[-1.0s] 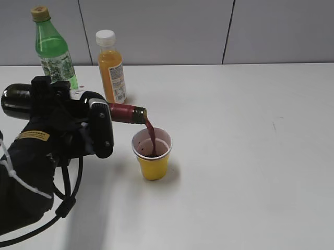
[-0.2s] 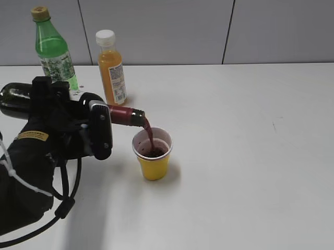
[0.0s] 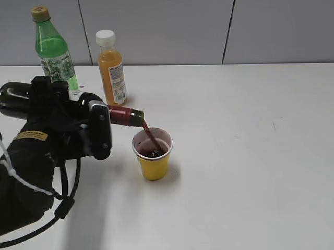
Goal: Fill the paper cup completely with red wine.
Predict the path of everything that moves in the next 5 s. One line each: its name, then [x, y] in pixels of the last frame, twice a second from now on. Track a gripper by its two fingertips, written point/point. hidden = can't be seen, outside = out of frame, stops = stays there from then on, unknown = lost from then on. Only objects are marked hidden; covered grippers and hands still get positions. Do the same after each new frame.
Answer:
dark green wine bottle: [65, 107] [64, 107] [64, 106] [64, 106] [64, 106] [76, 108] [93, 107] [97, 94] [104, 84] [121, 84] [139, 84]
robot's left gripper: [60, 89]/[61, 117] [60, 89]/[61, 117] [59, 88]/[60, 117] [59, 88]/[60, 117] [58, 88]/[60, 117] [66, 89]/[76, 117] [91, 98]/[110, 123] [86, 88]/[111, 105] [103, 70]/[123, 83] [133, 61]/[149, 75] [148, 80]/[163, 94]

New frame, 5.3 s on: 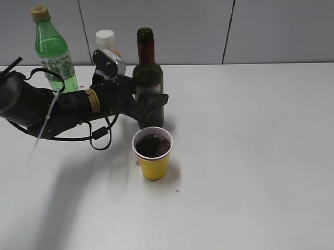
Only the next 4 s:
dark green wine bottle: [148, 84] [143, 82] stops
robot's left gripper: [148, 83]/[163, 96] [143, 80]/[158, 94] [139, 54]/[160, 70] outside/[142, 2] outside outside outside outside outside

